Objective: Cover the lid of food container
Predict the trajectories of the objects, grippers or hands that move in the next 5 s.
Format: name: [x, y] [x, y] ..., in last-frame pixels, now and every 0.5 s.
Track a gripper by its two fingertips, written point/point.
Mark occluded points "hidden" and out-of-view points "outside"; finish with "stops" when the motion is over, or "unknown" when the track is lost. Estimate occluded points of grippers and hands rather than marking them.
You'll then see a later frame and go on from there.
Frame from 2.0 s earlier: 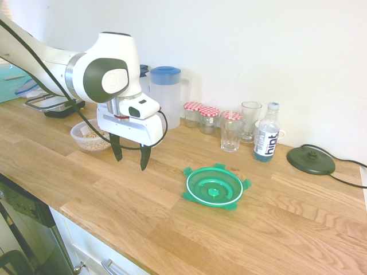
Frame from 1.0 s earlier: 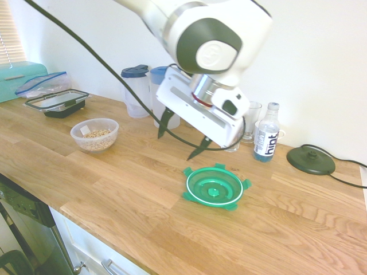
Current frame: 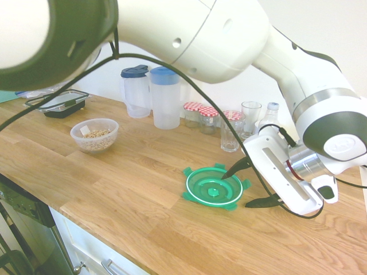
green plastic lid: [214, 187] [214, 187] [212, 186] [204, 184] [197, 182] [201, 176] [206, 131] [196, 101] [174, 106] [137, 107] [119, 107]
gripper: [247, 205]/[226, 180] [233, 200]/[216, 178] [225, 200]/[209, 177] [217, 196]/[207, 183] [214, 193]/[210, 188] [214, 194]/[213, 194] [233, 129]/[233, 129] [215, 88]/[215, 88] [188, 84]/[188, 84] [140, 85]/[140, 85] [121, 88]/[121, 88]

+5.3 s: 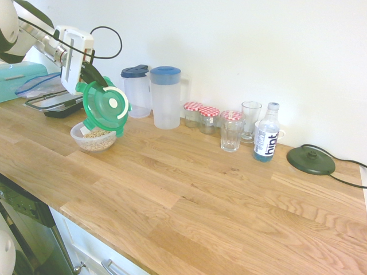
green plastic lid: [106, 107] [101, 107] [95, 111] [94, 112] [93, 114] [92, 115] [90, 117] [84, 122] [74, 127] [67, 129] [67, 129]
clear round food container with grains: [95, 135] [95, 135] [95, 135] [94, 135] [93, 135] [93, 134] [92, 134] [87, 135] [77, 136] [69, 137] [69, 137]
gripper: [105, 85]/[105, 85] [96, 87]/[96, 87] [89, 91]/[89, 91] [88, 93]/[88, 93] [88, 95]/[88, 95] [88, 97]/[88, 97] [81, 101]/[81, 104] [72, 106]/[68, 116] [61, 106]/[51, 122] [50, 114]/[34, 123] [42, 94]/[19, 94]

